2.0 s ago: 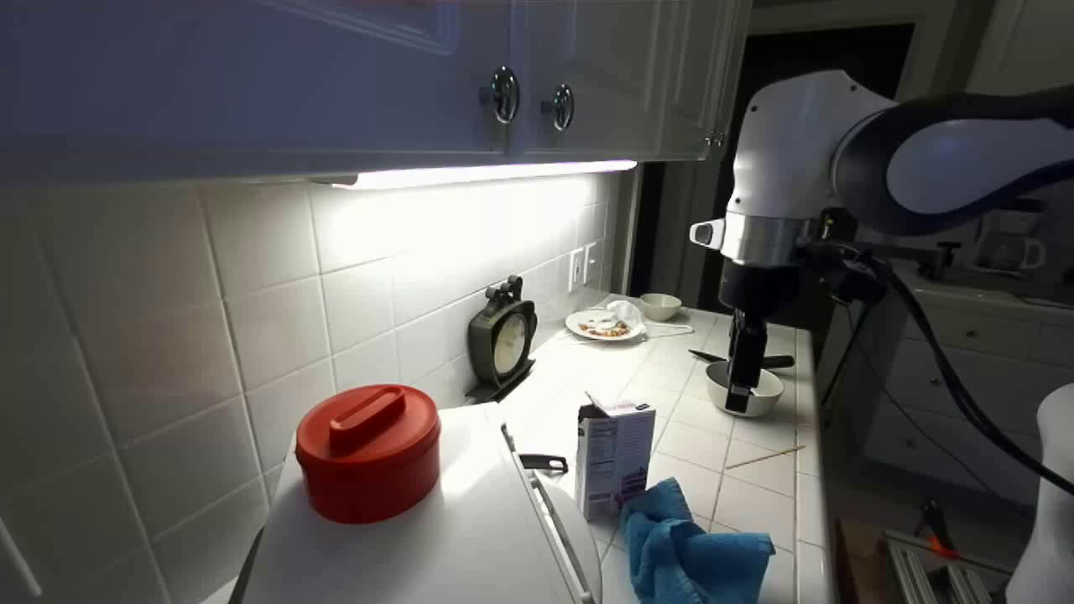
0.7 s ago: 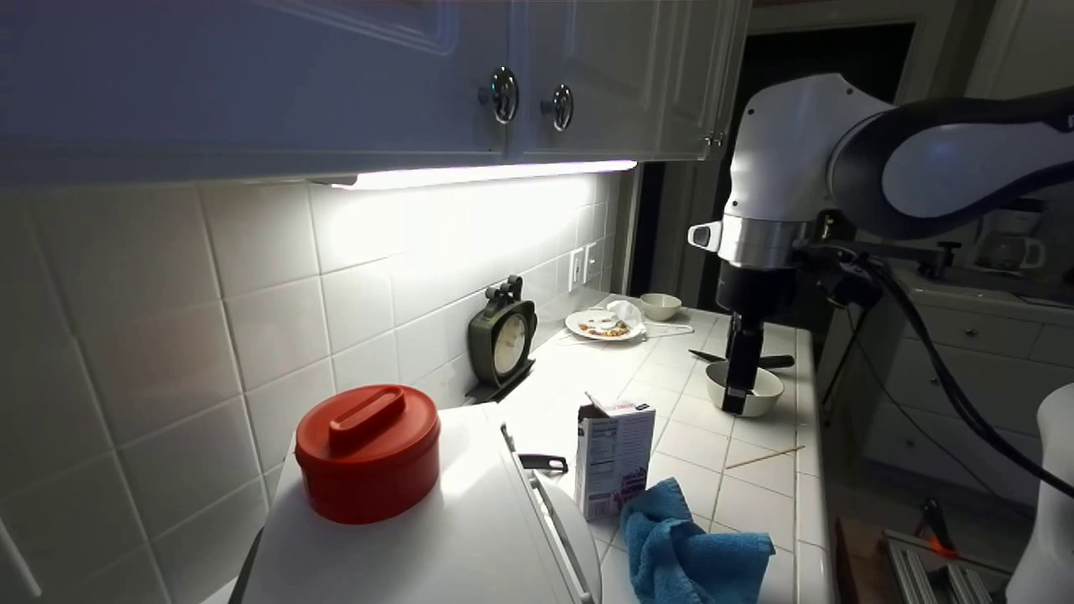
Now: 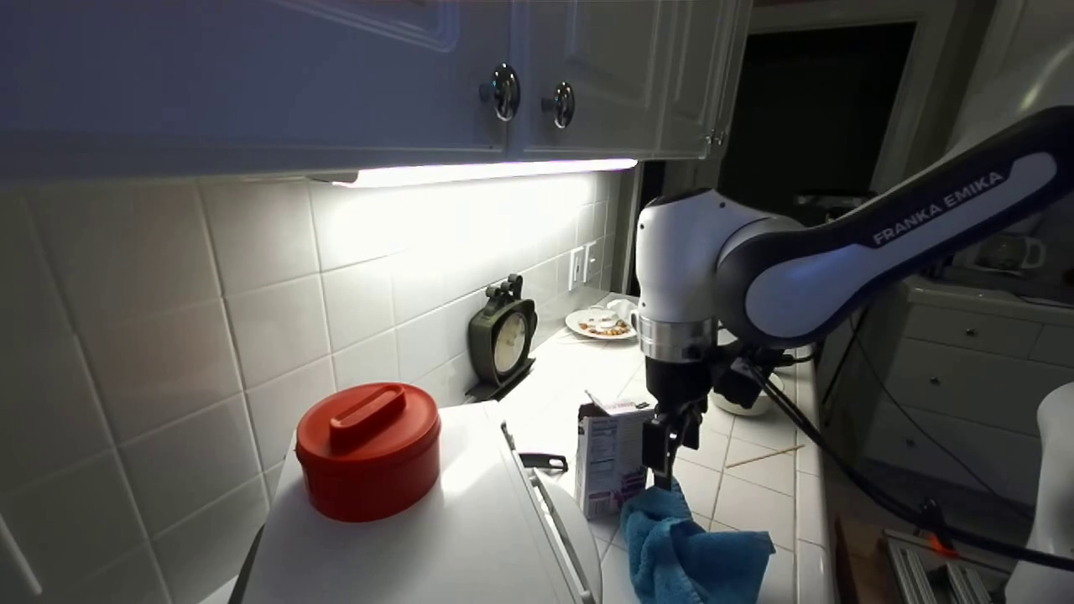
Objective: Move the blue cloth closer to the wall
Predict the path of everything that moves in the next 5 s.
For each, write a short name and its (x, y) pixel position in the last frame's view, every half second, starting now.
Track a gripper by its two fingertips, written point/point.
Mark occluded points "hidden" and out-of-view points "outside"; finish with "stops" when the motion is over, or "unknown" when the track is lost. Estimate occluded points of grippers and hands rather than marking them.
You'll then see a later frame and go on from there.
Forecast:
blue cloth: (690, 555) (690, 555) (690, 555) (690, 555) (689, 555) (688, 555) (684, 555) (686, 553) (709, 547) (730, 512) (730, 479)
gripper: (690, 446)/(664, 483) (684, 463)/(665, 507) (676, 473)/(681, 523) (668, 474)/(702, 518) (677, 502)/(702, 523) (679, 517)/(683, 519) (659, 515)/(679, 535) (668, 526)/(669, 527) (707, 501)/(709, 502) (738, 428)/(739, 430) (741, 369)/(741, 370)

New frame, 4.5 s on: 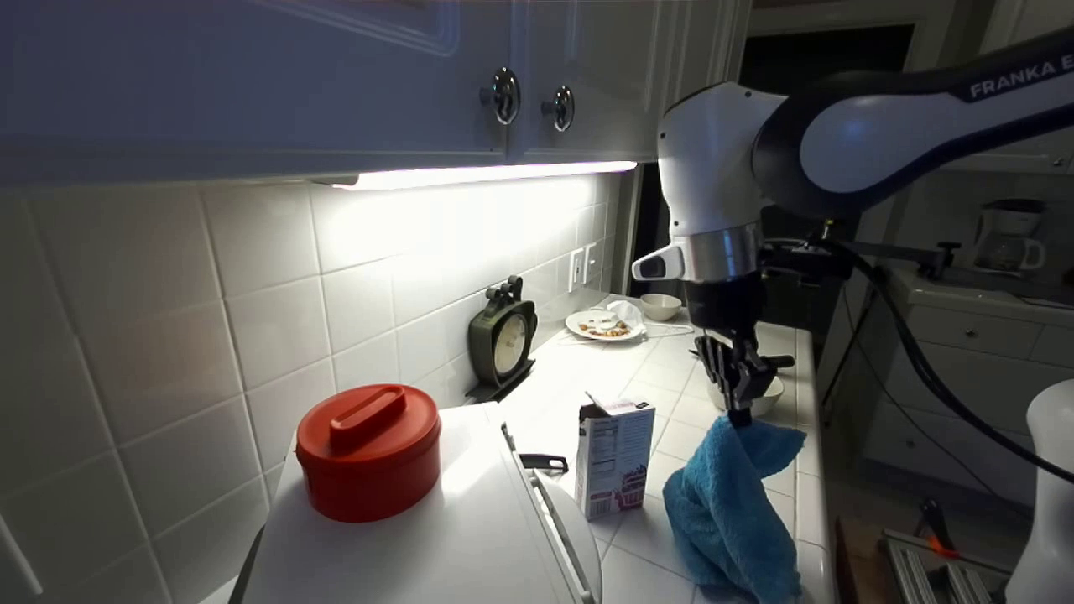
blue cloth: (732, 510) (730, 477) (728, 444) (713, 417) (698, 414) (686, 424) (674, 434) (657, 422) (643, 411) (628, 408) (613, 411)
gripper: (738, 424)/(739, 425) (741, 367)/(742, 368) (747, 335)/(748, 336) (741, 317)/(741, 317) (703, 331)/(702, 332) (677, 367)/(676, 367) (669, 385)/(669, 385) (637, 356)/(636, 357) (604, 349)/(604, 350) (575, 359)/(575, 360) (557, 376)/(556, 377)

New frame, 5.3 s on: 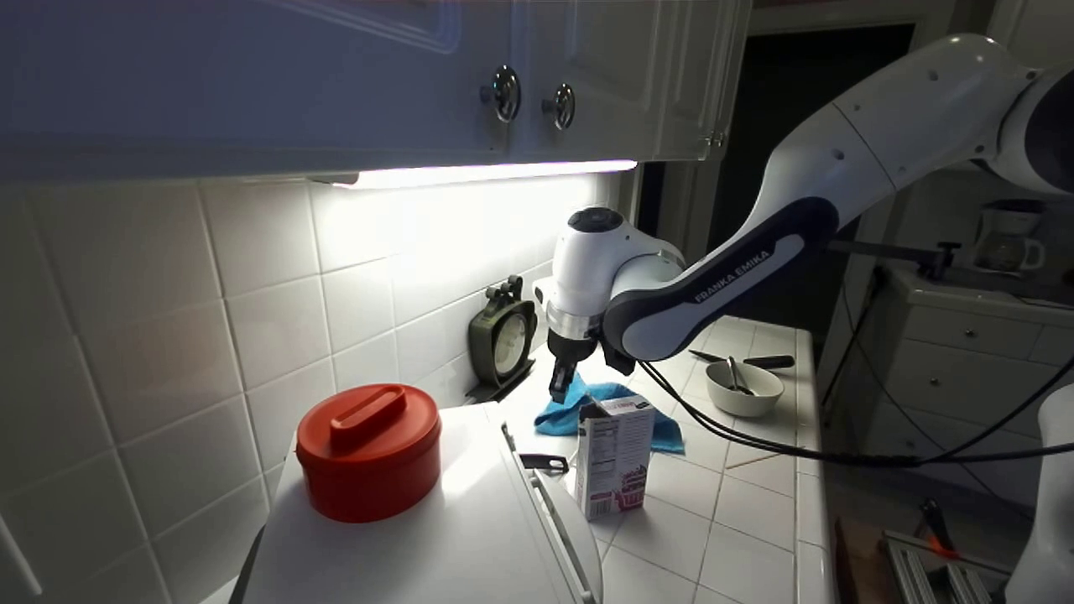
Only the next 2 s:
gripper: (560, 391)/(558, 399) (626, 369)/(620, 395) (655, 371)/(645, 404) (653, 374)/(635, 406) (681, 335)/(654, 368)

